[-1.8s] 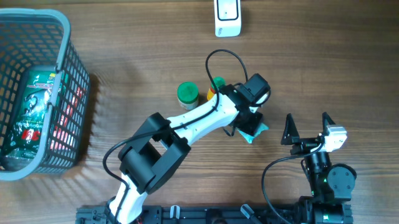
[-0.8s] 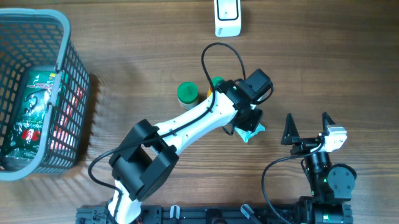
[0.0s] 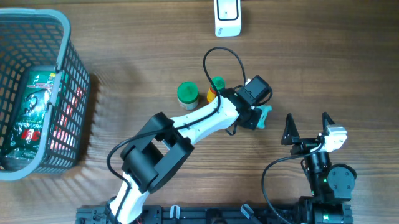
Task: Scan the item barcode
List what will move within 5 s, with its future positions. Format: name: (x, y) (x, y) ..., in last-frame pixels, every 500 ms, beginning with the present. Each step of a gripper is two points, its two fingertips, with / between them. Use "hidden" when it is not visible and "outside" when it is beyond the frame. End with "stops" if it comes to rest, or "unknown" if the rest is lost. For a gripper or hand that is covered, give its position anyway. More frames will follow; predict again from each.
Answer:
robot's left gripper: (248, 118)/(248, 118) (246, 111)/(248, 112) (255, 68)/(263, 71) (160, 29)/(173, 29) (20, 55)/(35, 44) outside (18, 126)/(26, 106) (39, 144)/(49, 116) (53, 148)/(58, 127) (57, 140)/(58, 135) (59, 141)/(59, 140)

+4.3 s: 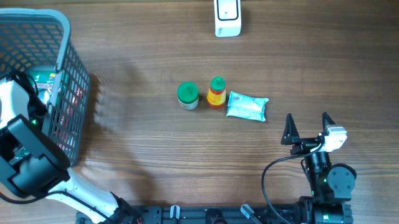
small red and white box: (60, 138) (61, 140) (51, 135) (43, 120) (66, 105) (89, 91) (119, 87) (161, 100) (202, 113) (210, 116) (210, 117)
robot's left gripper: (56, 144)/(59, 130) (59, 140)/(59, 139) (50, 135)/(50, 135) (14, 108)/(14, 108) outside (53, 67)/(53, 67) (106, 81)/(106, 80) (157, 102)/(157, 102) (199, 105)/(199, 105) (201, 115)/(202, 108) (201, 114)/(202, 109)

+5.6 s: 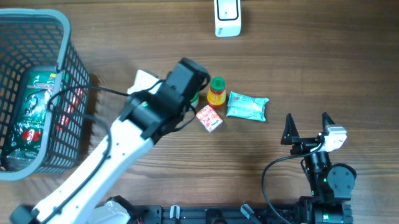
red stick sachet: (70, 109) hidden (70, 109) (70, 109) (70, 109) (71, 108) (73, 107) (75, 108) (67, 104) (40, 84) (63, 83)
robot's left gripper: (176, 90)/(180, 79) (103, 52)/(107, 36) (3, 66)/(2, 41) (17, 102)/(10, 81) (45, 117)/(38, 98) (63, 128)/(56, 111) (73, 129)/(67, 113) (72, 122)/(72, 122) (64, 118)/(64, 118) (20, 97)/(20, 97) (25, 93)/(25, 93)

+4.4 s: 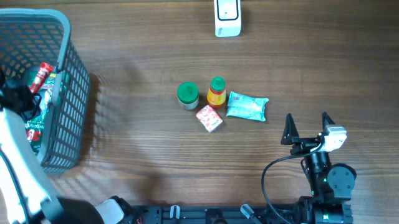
red stick sachet: (35, 85) (58, 83) (107, 84) (161, 96) (162, 103) (169, 111) (175, 113) stops
robot's left gripper: (27, 99)/(27, 99) (9, 94)/(9, 94) (101, 82)/(101, 82) (148, 99)/(148, 99) (151, 94)/(151, 94) (159, 106)/(159, 106) (166, 106)/(167, 105) (168, 112)/(177, 104) (160, 95)/(173, 84) (103, 65)/(122, 39) (19, 78)/(21, 35)

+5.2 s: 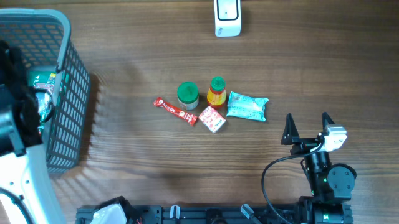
green 3M gloves package: (32, 115) (32, 115) (32, 115) (32, 115) (32, 115) (33, 112) (33, 108) (34, 104) (23, 83) (12, 63) (43, 49)
robot's left gripper: (5, 100)/outside (19, 122)/outside (49, 122)/(27, 99) (64, 122)/(42, 102) (66, 123)/(45, 107) (52, 127)/(31, 114) (49, 118)/(41, 112) (51, 107)/(51, 107) (42, 100)/(42, 100) (9, 95)/(9, 95) (42, 74)/(42, 73)

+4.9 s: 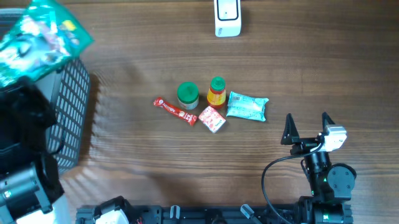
green 3M gloves package: (26, 51) (112, 43) (197, 45) (247, 60) (263, 75) (269, 88) (267, 100) (276, 92) stops
robot's left gripper: (26, 79)/(26, 79) (108, 57)/(109, 57) (193, 53)/(193, 53) (242, 65)/(242, 65) (256, 80)/(257, 80) (261, 92)/(262, 92) (250, 99)/(258, 97) (253, 95)/(263, 93) (246, 98)/(258, 97) (208, 47)/(235, 49) outside

